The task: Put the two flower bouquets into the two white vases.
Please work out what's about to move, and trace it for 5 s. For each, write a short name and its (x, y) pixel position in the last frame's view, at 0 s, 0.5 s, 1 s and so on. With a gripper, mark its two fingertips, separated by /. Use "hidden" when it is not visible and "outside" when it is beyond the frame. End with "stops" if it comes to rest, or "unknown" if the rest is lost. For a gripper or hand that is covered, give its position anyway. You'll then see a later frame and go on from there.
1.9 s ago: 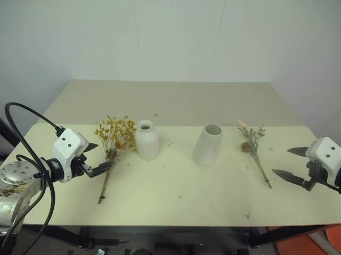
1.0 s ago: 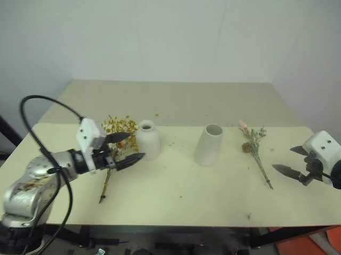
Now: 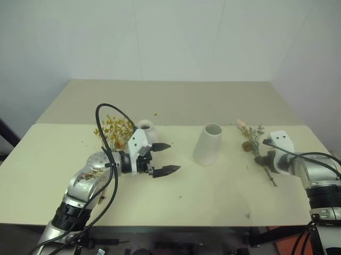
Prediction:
mixed bouquet with pine cone: (255, 149) (257, 134) (283, 55) (259, 62) (234, 69) (227, 83) (194, 103) (185, 107) (185, 105) (189, 105) (192, 105)
left gripper: (172, 146)/(181, 166) (169, 145)/(178, 166) (165, 143)/(175, 163) (165, 142)/(175, 163) (164, 141)/(175, 162) (163, 141)/(174, 161) (163, 141)/(174, 161) (159, 139)/(170, 159) (154, 137)/(166, 157) (157, 122)/(170, 142) (175, 105)/(187, 123)
right gripper: (257, 158)/(255, 159) (256, 152)/(254, 154) (255, 86)/(252, 86) (236, 93)/(233, 93) (216, 100)/(213, 100) (215, 109)/(210, 109) (229, 110)/(211, 115) (244, 111)/(222, 120) (260, 111)/(236, 125) (247, 118)/(229, 138) (244, 121)/(225, 141)

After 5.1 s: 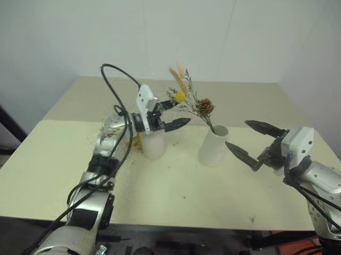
yellow flower bouquet: (114, 147) (114, 147) (114, 147) (114, 147) (114, 147) (115, 147) (119, 145) (123, 143) (83, 74) (104, 19) (126, 43)
mixed bouquet with pine cone: (193, 105) (213, 110) (205, 110) (204, 110) (204, 110) (207, 111) stops
left gripper: (180, 102)/(191, 119) (206, 103)/(216, 124) (181, 105)/(190, 126) (146, 108)/(156, 125) (117, 138)/(121, 139) (113, 151)/(118, 152) (121, 156)/(128, 159) (126, 158)/(128, 160) (97, 103)/(100, 103) (124, 43)/(126, 44) (144, 69)/(146, 70)
right gripper: (244, 122)/(225, 141) (254, 126)/(232, 145) (259, 127)/(235, 145) (242, 134)/(226, 157) (217, 147)/(212, 174) (211, 152)/(208, 180) (215, 152)/(209, 179) (216, 152)/(209, 178) (217, 149)/(208, 175) (210, 149)/(199, 174) (214, 153)/(200, 177)

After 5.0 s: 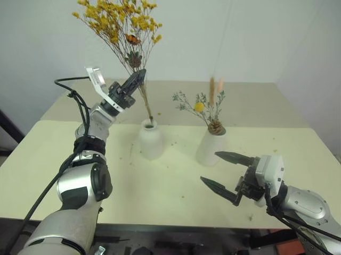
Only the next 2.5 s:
yellow flower bouquet: (126, 43) (139, 73) (131, 102) (137, 104) (140, 103) (140, 103)
left gripper: (144, 69)/(146, 70) (151, 99)/(153, 100) (145, 116)/(155, 124) (131, 112)/(144, 125) (99, 139)/(107, 157) (110, 148)/(117, 171)
right gripper: (214, 153)/(200, 177) (216, 153)/(201, 177) (215, 154)/(201, 177) (214, 150)/(200, 174) (231, 151)/(217, 174) (258, 146)/(244, 169)

